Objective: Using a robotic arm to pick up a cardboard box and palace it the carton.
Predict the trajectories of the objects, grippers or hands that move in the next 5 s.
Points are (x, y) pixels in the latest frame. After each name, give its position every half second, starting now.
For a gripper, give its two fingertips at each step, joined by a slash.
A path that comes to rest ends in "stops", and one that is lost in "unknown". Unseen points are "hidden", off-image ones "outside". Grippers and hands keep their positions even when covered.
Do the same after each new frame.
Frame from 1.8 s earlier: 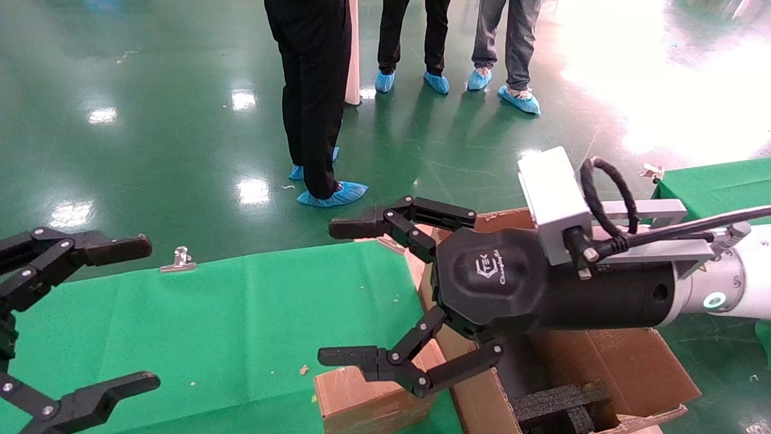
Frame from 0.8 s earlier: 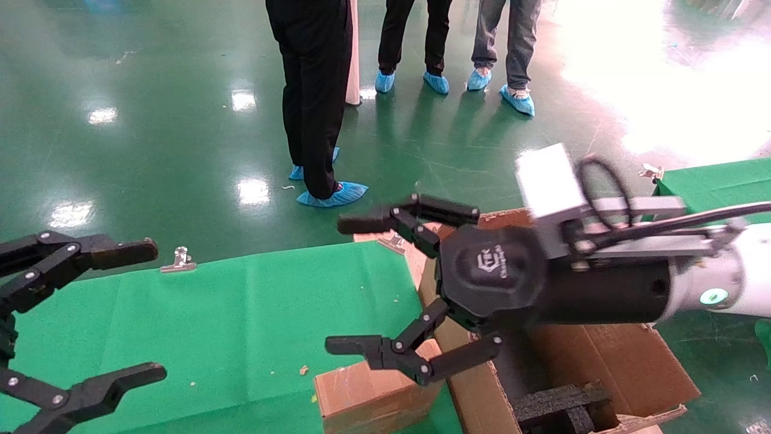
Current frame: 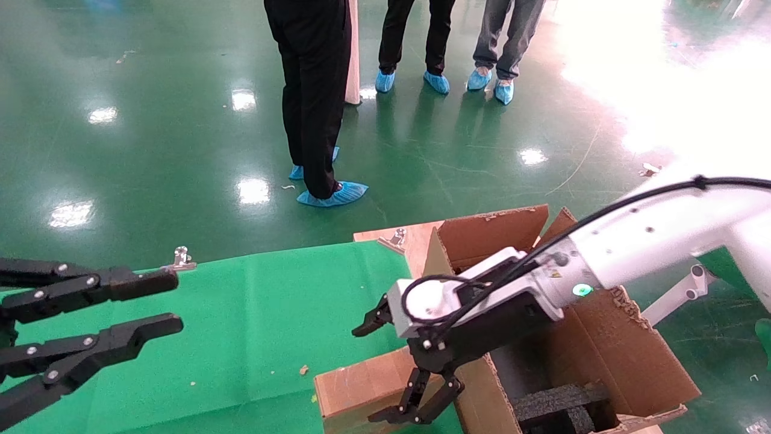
small cardboard box: (379, 393) (379, 393) (379, 393) (379, 393) (380, 396) (383, 400) (383, 351) (416, 236) (520, 205) (593, 274) (621, 299)
robot's left gripper: (91, 346)/(86, 298) (94, 327)/(93, 314) (94, 326)/(93, 314) (91, 344)/(87, 299) (78, 374)/(71, 280) (66, 391)/(60, 272) stops
robot's right gripper: (367, 411)/(354, 343) (393, 414)/(369, 356) (406, 410)/(376, 356) (405, 409)/(375, 356) (400, 407)/(376, 364) (393, 400)/(379, 375) (391, 334)/(380, 312) (423, 233)/(414, 210) (519, 203)/(513, 179) (604, 253)/(600, 230) (627, 286)/(625, 264)

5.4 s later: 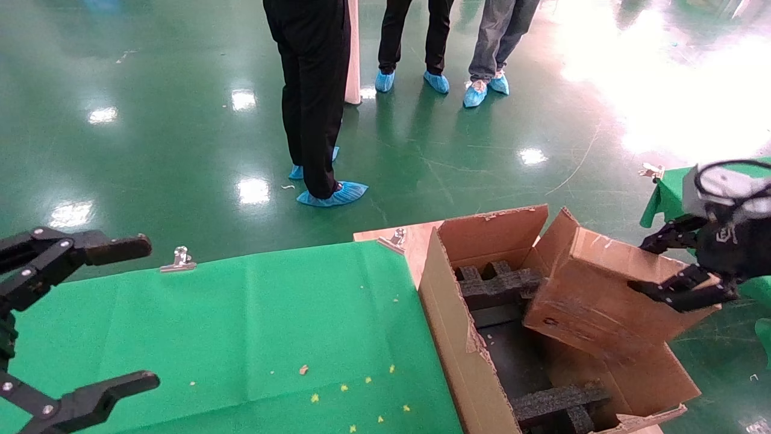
small cardboard box: (619, 295) (616, 288) (608, 296) (601, 304) (592, 311) (585, 323) (580, 333) (576, 341) (563, 349) (553, 354) (551, 352)
robot's right gripper: (624, 281)/(625, 261) (618, 269)/(629, 261) (614, 274)/(625, 271) (605, 286)/(616, 284) (600, 294)/(611, 292) (592, 310)/(602, 308) (585, 327)/(594, 325) (581, 338)/(589, 335) (578, 338)/(591, 334) (570, 319)/(594, 311) (533, 252)/(567, 237)

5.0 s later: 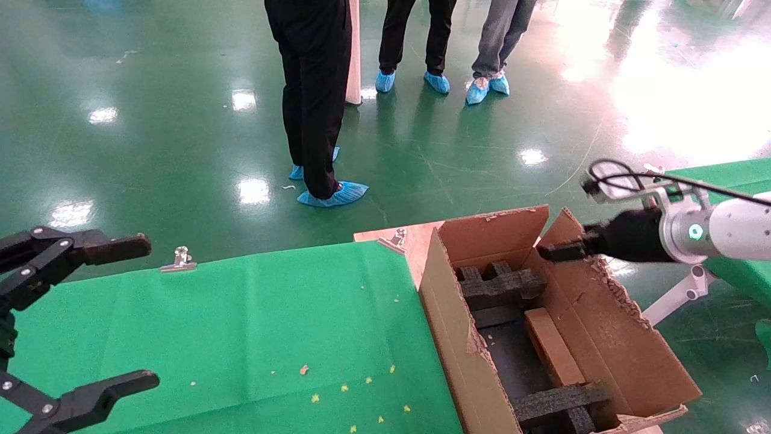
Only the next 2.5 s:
robot's right gripper: (533, 252)/(567, 237) (463, 228)/(495, 202) (422, 240)/(449, 205) (389, 254)/(413, 211) (345, 281)/(363, 224) (317, 312)/(329, 237)

